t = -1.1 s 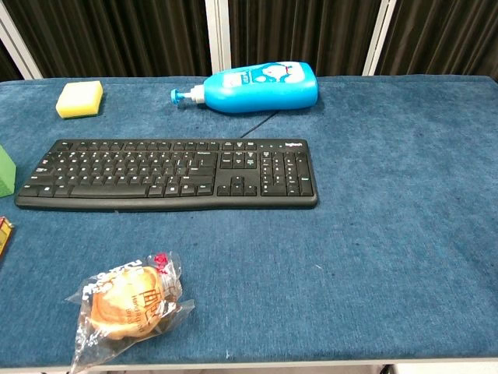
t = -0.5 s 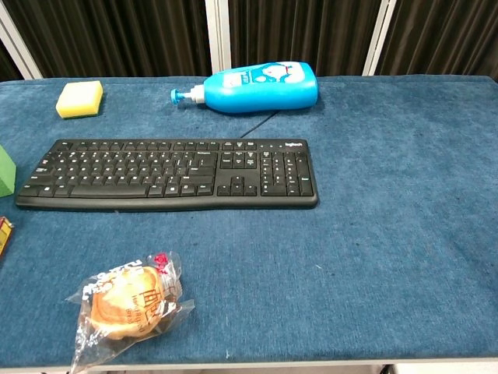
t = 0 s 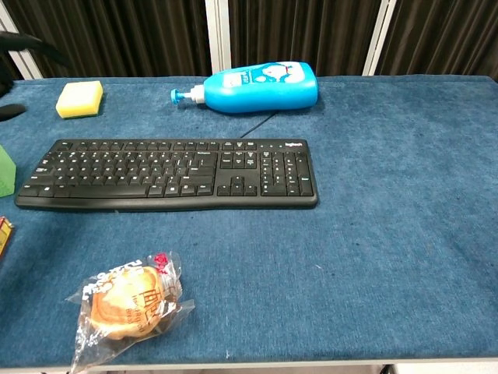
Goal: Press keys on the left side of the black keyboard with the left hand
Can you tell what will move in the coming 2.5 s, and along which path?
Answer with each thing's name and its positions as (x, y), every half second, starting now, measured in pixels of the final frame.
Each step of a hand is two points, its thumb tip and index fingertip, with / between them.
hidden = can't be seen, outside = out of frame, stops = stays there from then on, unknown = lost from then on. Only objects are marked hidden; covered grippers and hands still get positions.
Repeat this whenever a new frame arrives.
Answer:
left robot hand: (24, 108)/(65, 63) (102, 132)/(132, 121) (111, 154)/(141, 143) (115, 163)/(145, 152) (98, 143)/(125, 125) (25, 72)/(47, 28)

